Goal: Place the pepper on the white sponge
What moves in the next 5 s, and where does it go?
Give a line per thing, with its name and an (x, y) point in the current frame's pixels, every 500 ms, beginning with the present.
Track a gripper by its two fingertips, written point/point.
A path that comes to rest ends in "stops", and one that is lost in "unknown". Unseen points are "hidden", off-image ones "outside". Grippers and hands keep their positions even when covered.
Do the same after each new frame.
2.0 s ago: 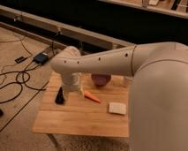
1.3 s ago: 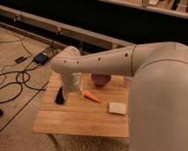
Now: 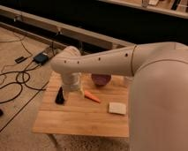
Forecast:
robot's right gripper: (66, 100)/(84, 98) (66, 100)/(84, 98) (66, 100)/(84, 98) (66, 100)/(84, 98) (67, 100)/(85, 98) (74, 102)/(91, 95) (79, 102)/(93, 93) (83, 101)/(96, 93) (82, 99)/(93, 91) (80, 100)/(92, 92) (84, 98)/(89, 95)

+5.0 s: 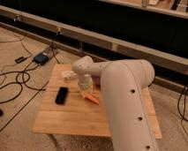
orange toy carrot: (91, 98) (91, 100) (91, 103) (95, 109) (99, 115) (106, 115) (112, 115) (117, 112) (119, 109) (118, 109) (117, 109)
robot's right gripper: (84, 98)/(89, 95) (86, 97)/(87, 96) (86, 98)/(87, 97) (89, 103)/(90, 103) (96, 110)/(98, 109) (107, 111)/(108, 111) (114, 109)/(115, 109) (119, 108)/(121, 108) (120, 104)/(121, 104) (116, 105)/(120, 106) (111, 103)/(125, 107)

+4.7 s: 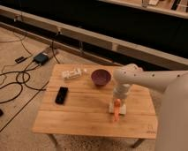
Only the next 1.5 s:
robot's right gripper: (114, 105)/(121, 106) (109, 103)/(128, 108) (109, 103)/(128, 108) (109, 101)/(128, 106)

